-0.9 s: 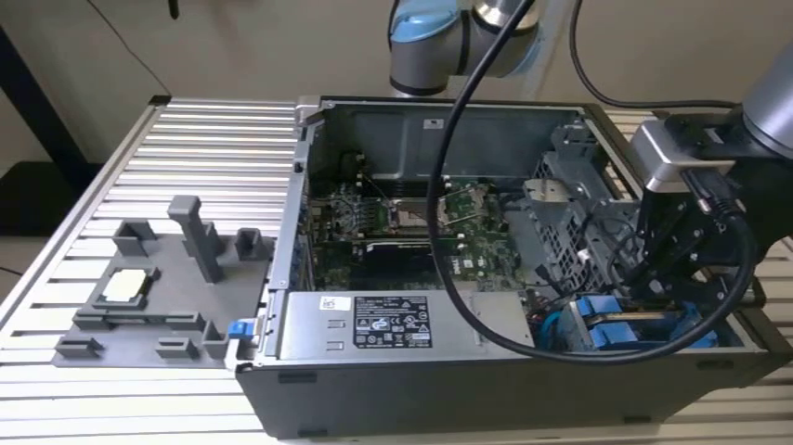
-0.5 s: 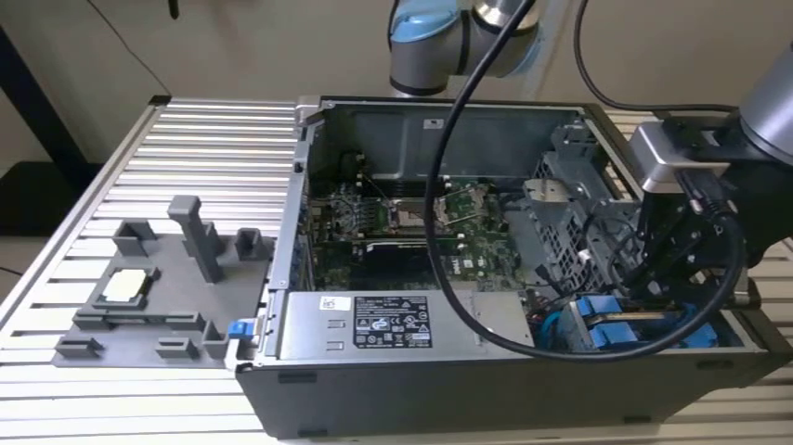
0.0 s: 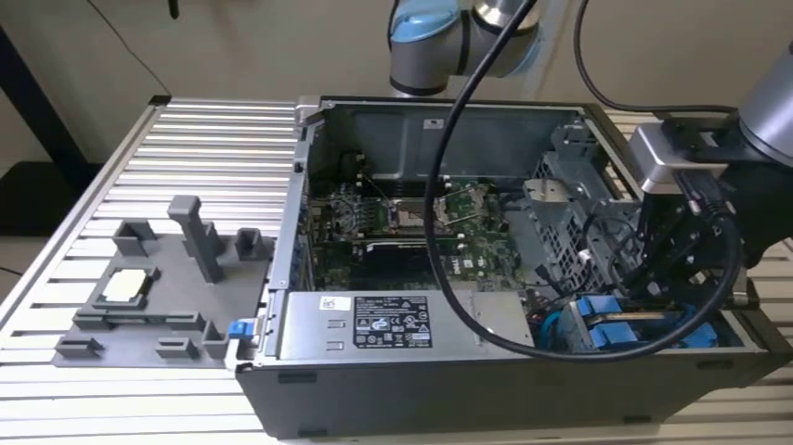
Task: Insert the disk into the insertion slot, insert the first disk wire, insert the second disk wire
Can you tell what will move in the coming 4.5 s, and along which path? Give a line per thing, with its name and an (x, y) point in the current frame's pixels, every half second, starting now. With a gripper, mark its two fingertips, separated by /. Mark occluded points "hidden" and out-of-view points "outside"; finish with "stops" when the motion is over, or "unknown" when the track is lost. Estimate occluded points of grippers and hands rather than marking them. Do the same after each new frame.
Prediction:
gripper: (635, 285)/(638, 291) (636, 286)/(638, 292) (635, 287)/(637, 293) (635, 287)/(637, 292) (635, 288)/(637, 294) (634, 290)/(636, 295) (629, 286)/(634, 299) (628, 283)/(634, 296) (632, 276)/(638, 289) (644, 262)/(650, 275)

